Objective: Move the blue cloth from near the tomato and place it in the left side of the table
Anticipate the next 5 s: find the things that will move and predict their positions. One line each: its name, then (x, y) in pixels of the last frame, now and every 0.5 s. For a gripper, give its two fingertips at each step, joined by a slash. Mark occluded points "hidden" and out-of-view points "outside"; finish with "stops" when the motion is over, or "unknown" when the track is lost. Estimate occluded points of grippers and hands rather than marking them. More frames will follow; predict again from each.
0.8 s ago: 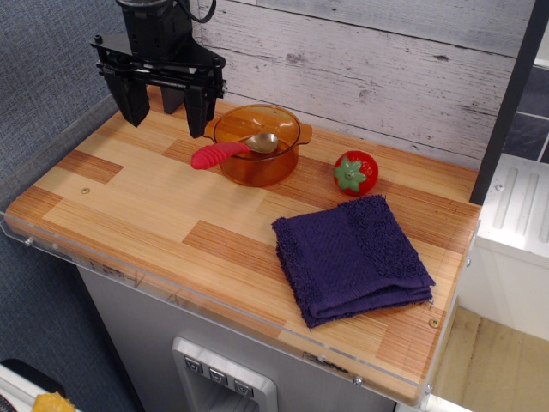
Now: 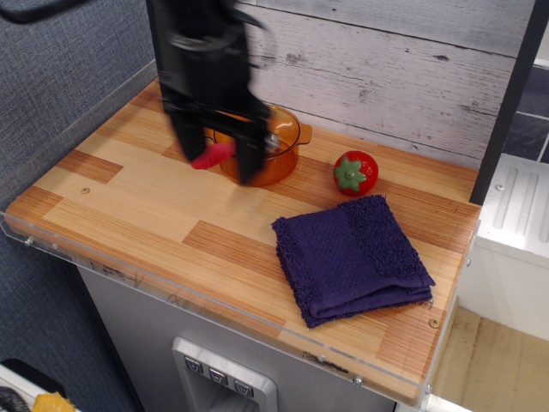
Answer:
dark blue folded cloth: (352, 260) (352, 260) (352, 260) (354, 260) (346, 264) (321, 274) (285, 265) (239, 252) (197, 238) (162, 218) (138, 200)
black robot gripper: (194, 161)/(247, 183) (270, 187)/(314, 224) (312, 230)/(334, 264) (329, 248)/(342, 265) (329, 265)/(336, 272) (300, 276)/(307, 284) (257, 274)/(266, 280) (209, 263)/(219, 268) (163, 252)/(174, 256) (124, 231)/(134, 236) (99, 202)/(108, 207)

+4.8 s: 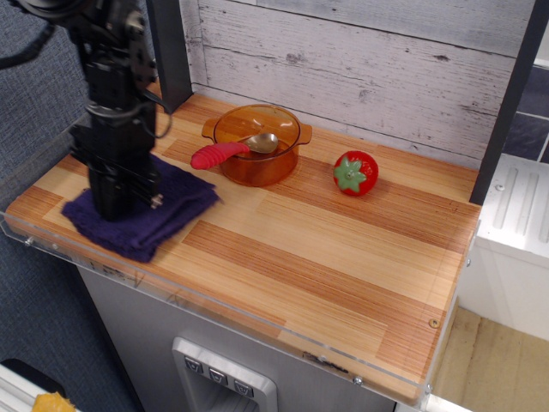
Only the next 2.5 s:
dark blue folded cloth: (142, 203) (132, 196) (123, 190) (115, 185) stops
black robot gripper: (102, 215)/(112, 220) (93, 183)/(102, 188) (84, 151)/(93, 155) (85, 116)/(99, 123) (124, 70)/(167, 92) (171, 63)/(217, 83)

